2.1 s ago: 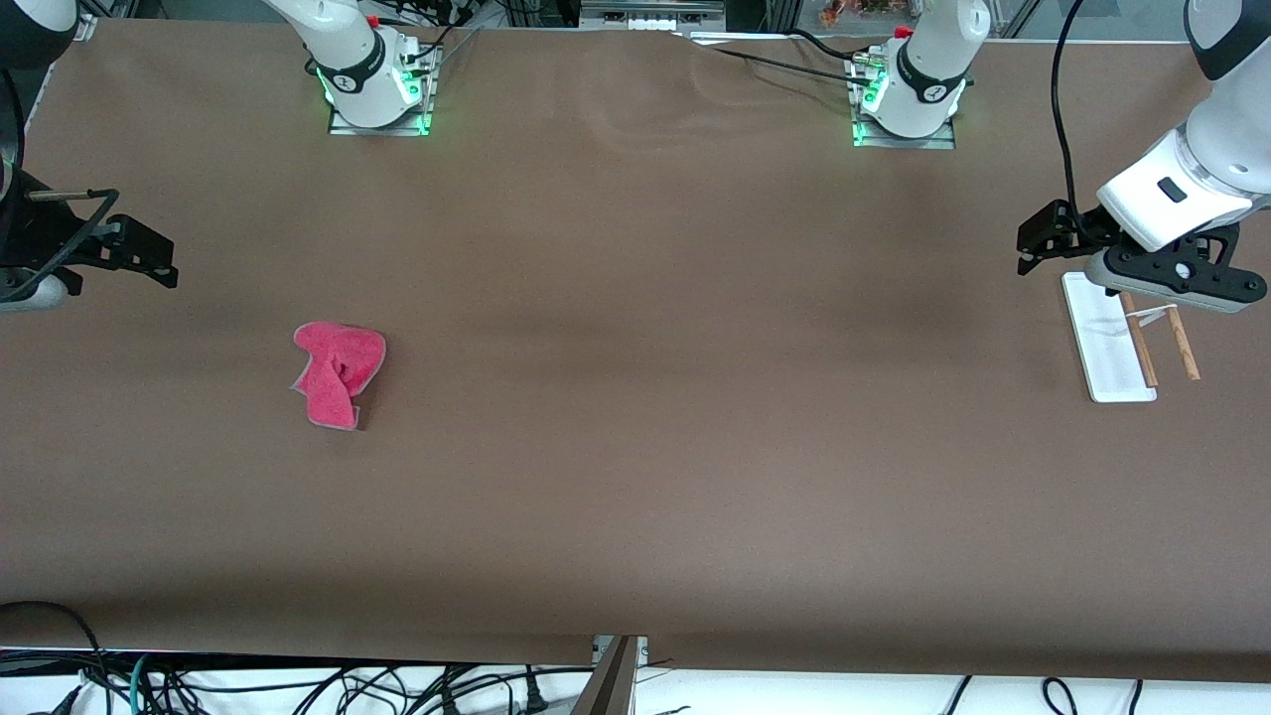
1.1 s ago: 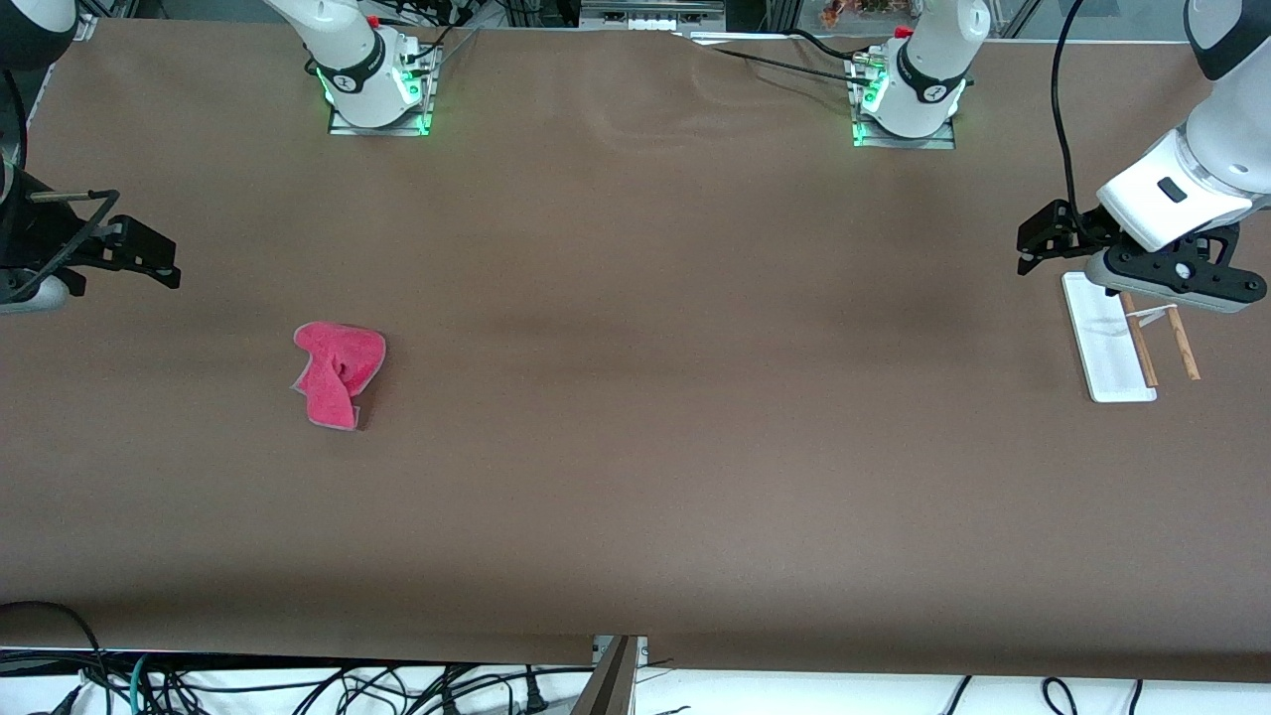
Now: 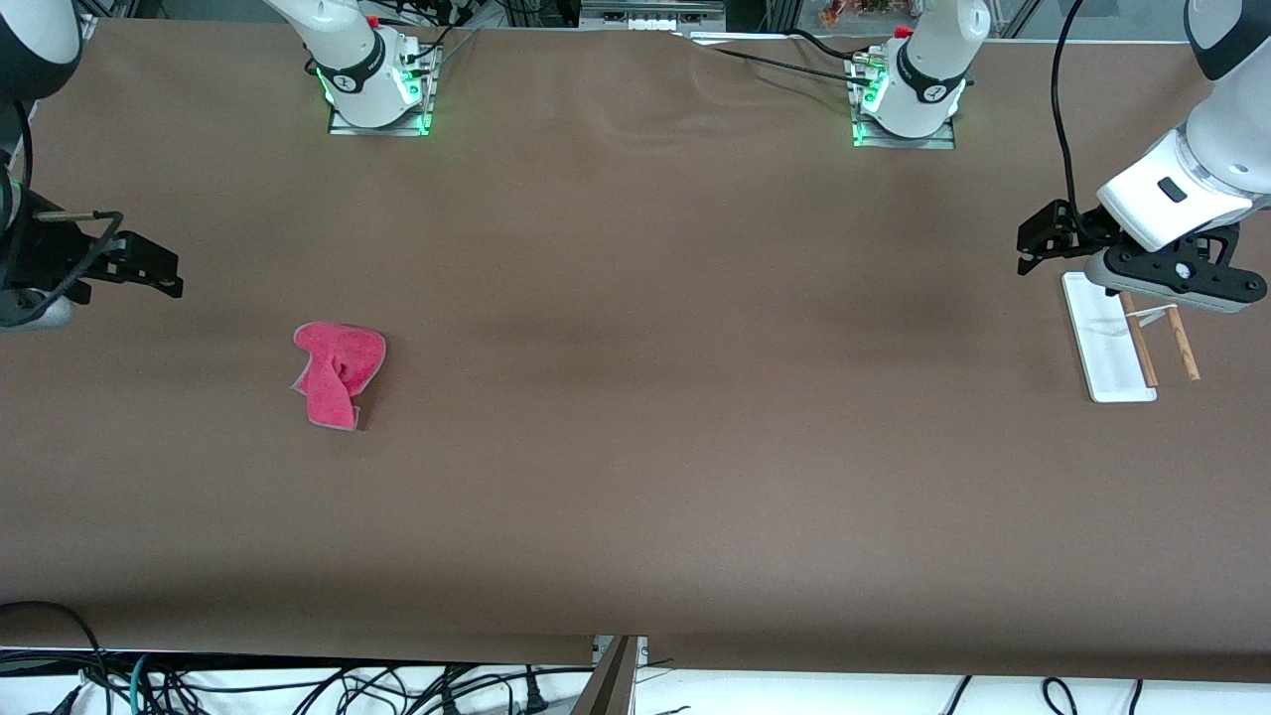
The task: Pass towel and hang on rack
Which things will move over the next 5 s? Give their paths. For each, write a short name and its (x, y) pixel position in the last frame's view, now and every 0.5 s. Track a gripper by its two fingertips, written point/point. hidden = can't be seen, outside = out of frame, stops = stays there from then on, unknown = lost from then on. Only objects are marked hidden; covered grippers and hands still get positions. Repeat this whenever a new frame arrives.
pink towel: (338, 371) (338, 371) (338, 371) (338, 371) (338, 371) (338, 371) (338, 371) (340, 369) (344, 389) (355, 433) (387, 441)
robot's left gripper: (1023, 267)/(1104, 286) (1024, 267)/(1104, 286) (1024, 267)/(1104, 286) (1024, 267)/(1104, 286) (1024, 267)/(1104, 286) (1024, 267)/(1104, 286) (1024, 267)/(1104, 286) (1021, 267)/(1101, 286) (1015, 266)/(1095, 285) (1018, 266)/(1098, 283) (1002, 275)/(1075, 293)
robot's right gripper: (91, 296)/(176, 291) (130, 340)/(207, 335) (197, 394)/(265, 387) (275, 433)/(333, 425) (308, 443)/(362, 435) (320, 435)/(372, 426) (325, 427)/(370, 420) (341, 419)/(355, 417) (336, 433)/(337, 433) (298, 447)/(299, 447) (325, 447)/(326, 447)

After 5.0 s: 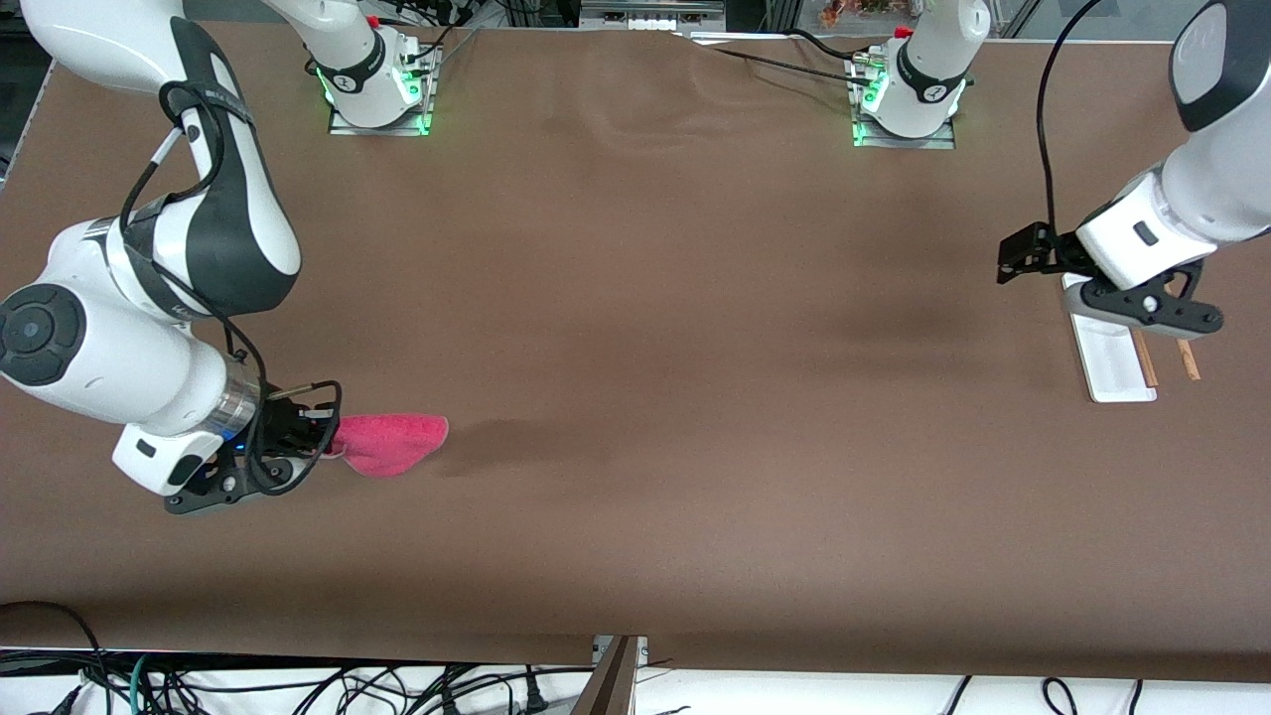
pink towel: (385, 441) (468, 427) (562, 393) (656, 358) (689, 338) (692, 331) (701, 330) (743, 347) (785, 363) (875, 352) (1003, 329)
robot's left gripper: (1003, 275)/(1076, 292) (910, 289)/(959, 317) (851, 341)/(879, 390) (756, 334)/(777, 392) (716, 311)/(731, 369) (705, 312)/(713, 349) (710, 333)/(711, 335) (731, 348)/(731, 350) (776, 369)/(776, 371) (881, 354)/(881, 355) (1039, 332)/(1039, 333)
robot's right gripper: (324, 447)/(325, 447) (421, 430)/(422, 430) (554, 391)/(555, 391) (644, 349)/(645, 348) (699, 317)/(700, 316) (714, 315)/(715, 314) (713, 316)/(714, 316) (693, 324)/(725, 317) (634, 342)/(704, 326) (510, 378)/(581, 356) (371, 410)/(451, 397)

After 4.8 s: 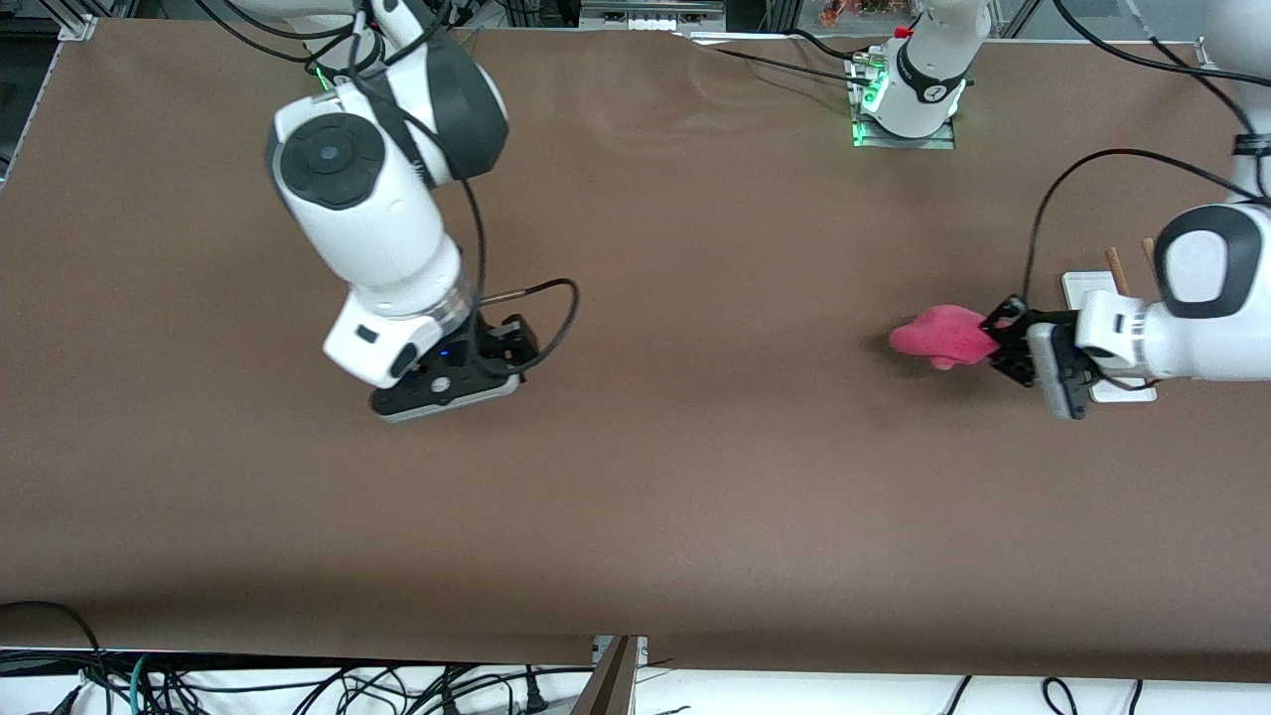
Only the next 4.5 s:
pink towel: (943, 336) (1074, 322) (1147, 316) (1150, 316) (1150, 316) (1145, 316) stops
robot's left gripper: (962, 341)/(962, 343) (1111, 314)/(1112, 316) (1205, 286)/(1206, 287) (1204, 301)/(1205, 302) (1200, 299)/(1219, 315) (1228, 296)/outside (1187, 298)/(1254, 330) (1084, 303)/(1159, 320) (1068, 319)/(1149, 330) (1075, 303)/(1154, 308)
robot's right gripper: (439, 396)/(514, 379) (301, 416)/(384, 401) (170, 409)/(258, 400) (96, 352)/(180, 347) (90, 300)/(170, 297) (83, 270)/(165, 265) stops

